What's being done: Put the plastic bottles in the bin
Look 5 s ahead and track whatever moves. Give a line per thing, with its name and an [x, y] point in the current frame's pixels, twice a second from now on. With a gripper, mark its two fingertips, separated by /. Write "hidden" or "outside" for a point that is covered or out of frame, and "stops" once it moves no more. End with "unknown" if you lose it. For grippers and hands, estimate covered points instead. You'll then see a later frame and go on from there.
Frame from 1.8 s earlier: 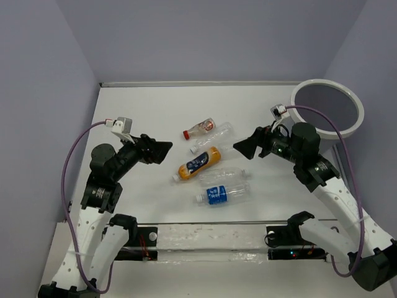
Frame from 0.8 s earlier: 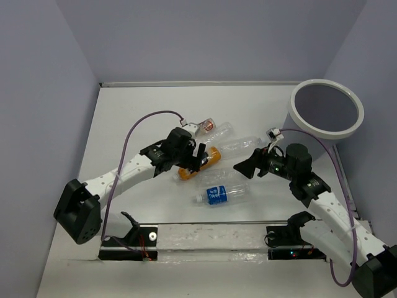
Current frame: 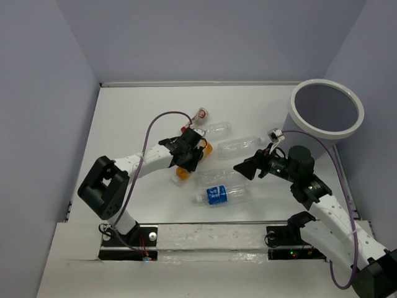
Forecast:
orange bottle with dark label: [194, 161] [202, 152] [211, 159] [217, 156] [224, 143] [271, 103] [317, 95] [323, 110] hidden hidden [325, 129]
clear plastic bottle: [241, 147] [241, 147] [241, 147] [241, 147] [241, 147] [241, 147] [241, 147] [241, 147] [240, 145] [246, 141] [253, 138]
robot's left gripper: [185, 164]/[194, 168] [191, 156]/[200, 161] [202, 164]/[209, 169] [206, 164]/[213, 170] [214, 156]/[221, 162] [201, 139]/[219, 145] [216, 132]/[233, 143] [226, 139]/[239, 152] [229, 145]/[238, 154] [235, 136]/[244, 144] [241, 147]/[249, 157]
robot's right gripper: [233, 167]/[243, 161] [230, 159]/[238, 156] [214, 152]/[222, 149] [214, 135]/[220, 133] [217, 134]/[221, 132] [266, 78]/[279, 79] [345, 69]/[360, 79] [326, 81]/[352, 96] [284, 107]/[304, 111] [266, 126]/[280, 126] [252, 131]/[259, 131]

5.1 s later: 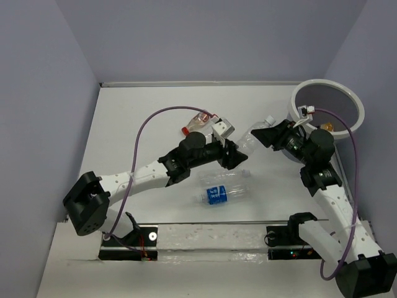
clear plastic bottle: [252, 138] [279, 101] [325, 95] [319, 112] [312, 113] stops
clear bottle with blue label: [224, 194] [224, 194] [224, 194] [225, 194] [228, 195] [233, 200] [245, 186] [250, 175] [250, 170] [251, 164] [297, 113]
robot's left gripper: [239, 147]/[248, 157] [218, 157]/[233, 172] [209, 183]/[225, 197] [209, 187]/[224, 202] [209, 192]/[223, 207] [217, 196]/[228, 208] [227, 192]/[238, 204] [235, 176]/[248, 187] [232, 171]/[246, 181] [235, 169]/[249, 179] [212, 158]/[233, 170]
robot's right gripper: [252, 131]/[257, 131] [273, 95]/[279, 96] [333, 84]/[343, 90] [337, 93]/[351, 103] [321, 92]/[341, 106] [276, 135]/[292, 140] [266, 155]/[280, 155] [262, 161]/[276, 161] [259, 157]/[272, 159] [256, 152]/[260, 153] [291, 102]/[302, 105]

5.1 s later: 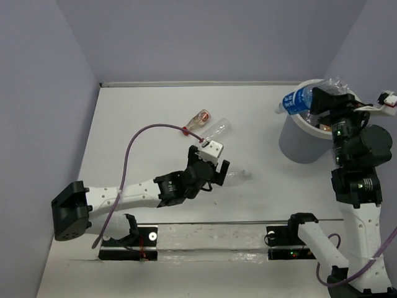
clear bottle with blue label: [311, 97] [325, 110] [315, 114] [313, 114] [313, 114] [313, 114] [313, 114] [313, 114] [306, 108] stops
clear plastic bottle: [224, 177] [224, 177] [224, 172] [223, 166] [230, 152] [266, 127] [334, 84] hidden [323, 114] [326, 111] [326, 111]
clear plastic bottle: [212, 134] [211, 133] [212, 135] [211, 133] [212, 134] [211, 133] [211, 133] [211, 133] [211, 133] [211, 134] [221, 138]
robot's left gripper: [204, 157]/[225, 167] [206, 161]/[222, 173] [209, 168]/[224, 182] [212, 171]/[222, 180] [218, 163]/[229, 172] [209, 149]/[227, 161] [184, 134]/[205, 136] [184, 138]/[204, 142] [190, 139]/[208, 145] [198, 134]/[214, 140] [207, 146]/[219, 151]
robot's right gripper: [318, 86]/[331, 93] [334, 96]/[349, 106] [322, 91]/[344, 103] [248, 142]/[262, 144] [226, 153]/[237, 153] [240, 113]/[251, 115] [365, 65]/[382, 79] [354, 74]/[370, 84] [338, 73]/[359, 88] [279, 108]/[294, 110] [259, 129]/[270, 129]

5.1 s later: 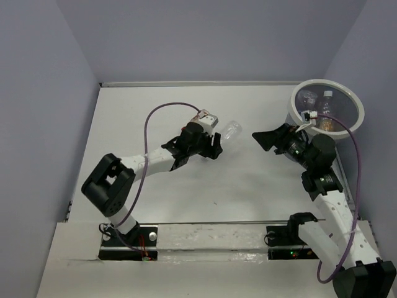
clear plastic bottle: [223, 139] [241, 145] [258, 128] [318, 71] hidden [322, 108] stops
small bottle with red cap: [197, 122] [197, 122] [197, 122] [197, 122] [197, 122] [197, 122] [197, 122] [196, 123] [198, 127] [214, 137] [217, 145]
robot's left gripper: [210, 145]/[222, 150] [231, 149]/[240, 157] [226, 145]/[238, 157] [200, 145]/[217, 154] [190, 149]/[209, 156] [185, 146]/[205, 151] [180, 124]/[199, 130] [188, 123]/[204, 130] [190, 134]/[198, 136] [215, 146]/[220, 150] [217, 150]/[221, 156]
robot's right gripper: [253, 134]/[263, 134] [242, 135]/[253, 138] [249, 118]/[258, 120] [355, 50]/[374, 63] [349, 83]/[367, 92] [327, 78]/[352, 89] [266, 90]/[285, 93] [227, 115]/[244, 112] [231, 125]/[246, 120] [215, 140]/[229, 138] [206, 143]/[221, 141]

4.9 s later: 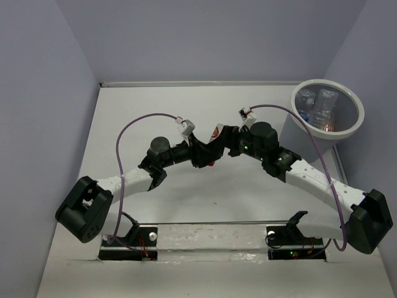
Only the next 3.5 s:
small bottle with red cap: [216, 144] [224, 139] [244, 112] hidden hidden [332, 121] hidden hidden
robot's left gripper: [216, 150]/[220, 155] [217, 149]/[222, 157] [201, 143]/[212, 155] [193, 141]/[207, 151] [188, 141]/[203, 150] [188, 143]/[204, 151] [190, 142]/[205, 149] [168, 117]/[184, 128]
robot's right gripper: [207, 144]/[223, 142] [205, 137]/[218, 136] [265, 81]/[284, 86] [362, 77]/[382, 90] [350, 95]/[372, 107] [337, 79]/[360, 94] [282, 121]/[293, 121] [283, 125]/[291, 110]

